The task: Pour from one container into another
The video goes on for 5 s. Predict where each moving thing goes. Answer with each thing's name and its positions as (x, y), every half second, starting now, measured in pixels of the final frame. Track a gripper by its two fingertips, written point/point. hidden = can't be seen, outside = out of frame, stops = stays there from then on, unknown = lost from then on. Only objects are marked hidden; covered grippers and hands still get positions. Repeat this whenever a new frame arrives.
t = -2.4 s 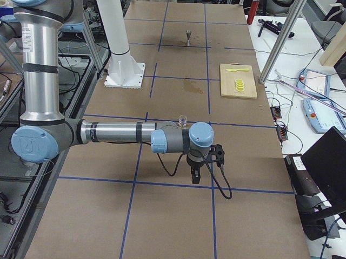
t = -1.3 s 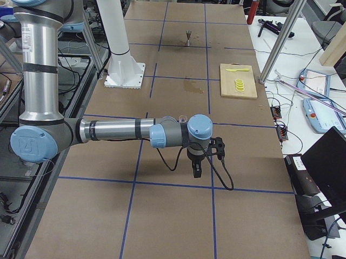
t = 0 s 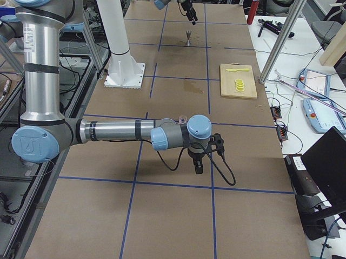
robot's left gripper: (197, 21)/(195, 25) (192, 21)/(191, 25) (189, 23)/(188, 28) (188, 24)/(188, 29) (187, 27)/(186, 33) (187, 30)/(187, 36) (188, 34)/(188, 39) (189, 35)/(189, 41) (189, 37)/(189, 43) stops
robot's right gripper: (194, 152)/(197, 170) (194, 150)/(198, 168) (195, 148)/(199, 165) (196, 146)/(201, 163) stops

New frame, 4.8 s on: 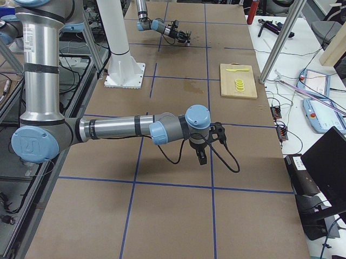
steel jigger: (189, 38) (189, 38) (189, 41) (189, 44) (189, 47) (191, 49) (192, 52) stops
robot's left gripper: (190, 38)/(189, 43) (191, 39)/(190, 41) (191, 38)/(191, 39) (192, 38)/(191, 39) (192, 49)/(191, 50) (194, 52)/(193, 54) (195, 55)/(194, 56) stops
robot's right gripper: (196, 144)/(202, 161) (196, 144)/(201, 162) (197, 145)/(202, 162) (195, 129)/(200, 146) (187, 114)/(191, 130) (177, 105)/(180, 119) (174, 105)/(175, 117) (175, 109)/(175, 120) (176, 108)/(176, 120) (176, 112)/(176, 123) (177, 115)/(176, 126)

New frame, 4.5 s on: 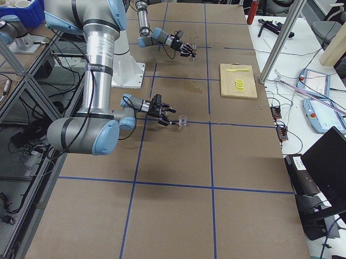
steel jigger: (193, 53) (193, 53) (194, 53) (194, 53) (194, 53) (194, 53) (194, 53) (194, 53) (193, 55) (192, 58) (191, 60)
small clear glass cup: (183, 121) (183, 121) (183, 121) (183, 121) (183, 121) (183, 121) (183, 120) (187, 107) (191, 89) (195, 69) (197, 55)
robot's left gripper: (196, 55)/(195, 57) (196, 55)/(196, 56) (197, 55)/(196, 56) (197, 54)/(196, 56) (197, 54)/(196, 56) (197, 54)/(196, 56) (197, 54)/(196, 56) (196, 54)/(196, 56) (195, 58)/(194, 59) (195, 60)/(193, 62) (195, 62)/(193, 63)
robot's right gripper: (176, 113)/(176, 123) (177, 116)/(177, 126) (180, 115)/(179, 126) (182, 115)/(182, 126) (183, 117)/(184, 127) (184, 118)/(184, 127) (185, 119)/(185, 125) (189, 108)/(190, 113) (194, 87)/(195, 91) (197, 66)/(199, 69) (198, 56)/(200, 60)

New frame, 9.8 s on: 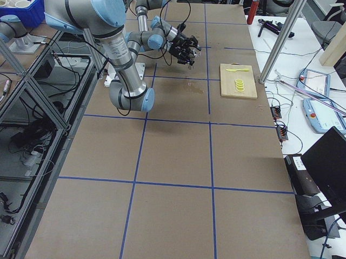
steel jigger: (191, 60) (191, 60) (191, 60) (191, 60) (191, 58) (190, 57) (190, 49) (189, 39) (184, 33) (181, 33) (179, 34)
small clear glass cup: (196, 52) (196, 51) (195, 50) (195, 49) (196, 52) (198, 54) (197, 61) (196, 69) stops
robot's left gripper: (194, 63)/(193, 65) (194, 63)/(193, 65) (194, 63)/(193, 65) (194, 63)/(193, 65) (194, 62)/(193, 64) (194, 60)/(193, 62) (194, 52)/(193, 53) (192, 39)/(192, 40) (186, 33)/(185, 34) (181, 34)/(181, 35) (180, 34)/(180, 36)
robot's right gripper: (197, 55)/(201, 51) (196, 54)/(201, 50) (196, 54)/(201, 49) (195, 52)/(200, 47) (197, 50)/(202, 46) (199, 54)/(203, 53) (197, 63)/(200, 65) (197, 71)/(199, 73) stops

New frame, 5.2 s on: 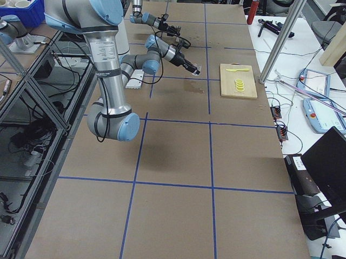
robot's left gripper: (180, 35)/(180, 36) (180, 36)/(179, 37) (180, 38)/(179, 39) (180, 38)/(179, 40) (180, 38)/(179, 40) (180, 37)/(178, 40) (179, 36)/(175, 42) (177, 37)/(172, 42) (174, 34)/(169, 39) (173, 30)/(167, 35) (177, 25)/(171, 30)

